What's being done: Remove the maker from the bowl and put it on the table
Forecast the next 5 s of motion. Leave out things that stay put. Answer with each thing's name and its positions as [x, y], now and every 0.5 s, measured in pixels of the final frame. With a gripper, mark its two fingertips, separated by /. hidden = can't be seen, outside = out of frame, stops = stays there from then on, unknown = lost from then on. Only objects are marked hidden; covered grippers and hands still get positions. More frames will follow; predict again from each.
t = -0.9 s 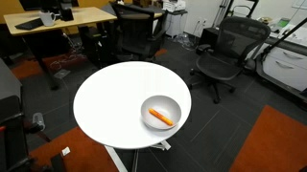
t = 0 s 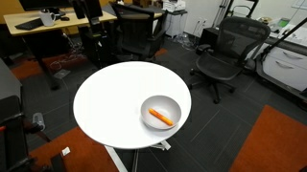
orange marker: [161, 117] [161, 117] [161, 117] [161, 117] [161, 117] [161, 117] [160, 118] [159, 119] [161, 118] [168, 89] [155, 61]
gripper: [99, 32]/[84, 19] [137, 66]/[130, 49] [152, 91]/[153, 74] [157, 109]/[162, 92] [155, 116]/[162, 100] [154, 121]/[160, 106] [154, 127]/[161, 112] [156, 126]/[160, 117] [161, 121]/[162, 118] [172, 95]/[172, 92] [158, 63]/[157, 61]

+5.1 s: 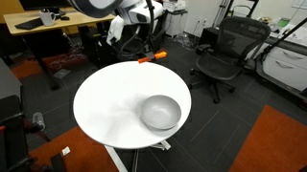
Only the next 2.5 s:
orange marker: [153, 57] [127, 51] [125, 67] [128, 80] [128, 85] [128, 86]
gripper: [154, 61]/[154, 58] [129, 53]/[128, 50] [127, 71]/[126, 69] [128, 83]/[128, 81] [130, 85]/[129, 80] [132, 76]/[127, 66]

